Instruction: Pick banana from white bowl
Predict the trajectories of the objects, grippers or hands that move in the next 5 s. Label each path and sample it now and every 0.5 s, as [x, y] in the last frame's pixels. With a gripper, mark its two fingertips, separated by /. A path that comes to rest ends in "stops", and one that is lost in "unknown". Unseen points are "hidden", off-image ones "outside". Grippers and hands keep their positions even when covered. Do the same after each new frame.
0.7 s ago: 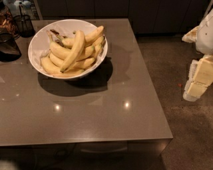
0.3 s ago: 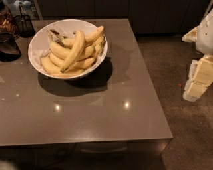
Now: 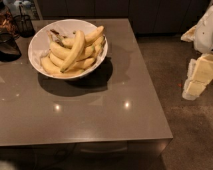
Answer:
robot gripper: [188, 98]/[182, 39] [178, 84]/[167, 32] [169, 76]/[156, 26] [160, 70]/[146, 20] [149, 66]/[132, 16] [137, 63]/[115, 14] [126, 60]/[100, 11] [114, 58]/[89, 18] [102, 56]/[78, 24] [94, 56]/[71, 31] [92, 58]/[71, 36]

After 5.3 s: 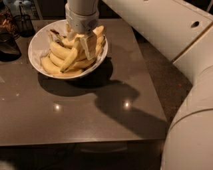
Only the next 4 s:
yellow banana: [74, 51] [74, 51] [74, 51] [73, 51] [73, 49] [73, 46] [72, 39] [74, 40] [76, 45]
robot gripper: [90, 59]/[70, 39] [88, 58]/[66, 39] [83, 56]/[68, 44] [82, 55]/[70, 46] [83, 54]/[72, 45] [82, 52]/[73, 42] [81, 47]/[73, 37] [81, 50]/[75, 39] [82, 56]/[77, 44]

